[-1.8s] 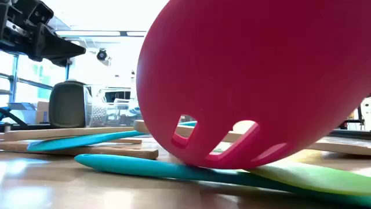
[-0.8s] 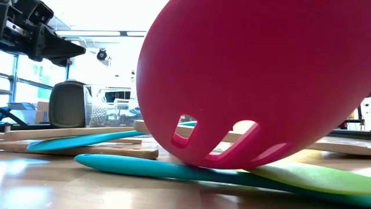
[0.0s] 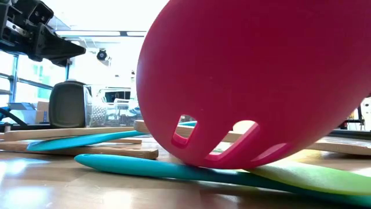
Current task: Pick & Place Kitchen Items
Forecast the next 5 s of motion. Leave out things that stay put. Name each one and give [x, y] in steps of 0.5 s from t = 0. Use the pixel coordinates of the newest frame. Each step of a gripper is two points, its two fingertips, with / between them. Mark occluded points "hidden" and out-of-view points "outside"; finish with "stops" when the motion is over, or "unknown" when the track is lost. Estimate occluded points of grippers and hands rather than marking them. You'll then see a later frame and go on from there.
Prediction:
left gripper: [85, 50]/[83, 52] [85, 50]/[83, 52] [85, 50]/[83, 52] [86, 46]/[84, 49] [90, 38]/[88, 41] [91, 38]/[89, 40] [91, 39]/[89, 41] [91, 41]/[88, 44] [90, 45]/[88, 47] [90, 48]/[88, 50] [90, 49]/[88, 52]

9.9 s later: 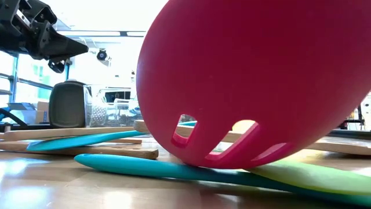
light wooden spatula: [258, 138] [258, 138] [258, 138] [258, 138] [258, 138] [258, 138] [258, 138] [258, 138] [258, 138] [262, 139] [266, 140]

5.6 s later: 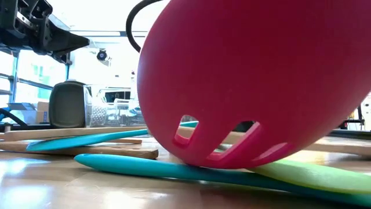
wooden fork: [126, 132] [130, 102] [133, 73] [137, 46] [143, 30] [149, 13] [152, 7] stops
left gripper: [89, 41]/[87, 44] [89, 38]/[85, 41] [90, 35]/[83, 39] [92, 29]/[83, 34] [103, 17]/[93, 20] [114, 5]/[103, 6] outside outside outside outside outside
right gripper: [220, 135]/[229, 137] [210, 114]/[217, 117] [200, 92]/[205, 97] [188, 71]/[193, 77] [170, 50]/[176, 54] [153, 29]/[159, 32] [146, 22]/[152, 24] stops

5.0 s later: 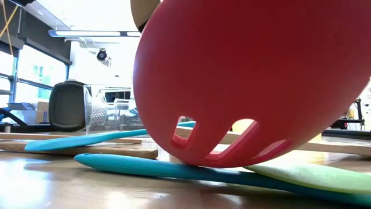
wooden fork: [151, 8] [151, 8] [151, 8] [151, 9] [150, 9] [149, 10] [148, 12] [147, 14] [136, 17] [116, 7] [131, 29]
right gripper: [146, 24]/[152, 27] [147, 25]/[153, 28] [147, 26]/[153, 28] [149, 27]/[155, 29] [150, 28]/[156, 31] [147, 29]/[160, 32] outside outside outside outside outside

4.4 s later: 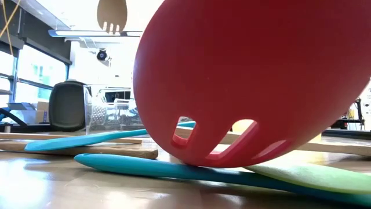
wooden fork: [113, 3] [128, 25] [143, 46] [138, 65] [134, 80] [130, 89] [128, 95] [125, 97] [120, 101] [120, 108] [123, 114]
clear plastic bin: [128, 110] [128, 110] [128, 110] [128, 110] [128, 110] [128, 110] [128, 110] [128, 110] [123, 110] [120, 110] [118, 110]
left gripper: outside outside [160, 34]/[157, 36] [156, 52]/[153, 54] [152, 65]/[149, 68] [149, 73]/[146, 75] [146, 79]/[143, 81] [144, 82]/[141, 85] [142, 87]/[138, 89] [144, 88]/[136, 90] [151, 87]/[135, 89]

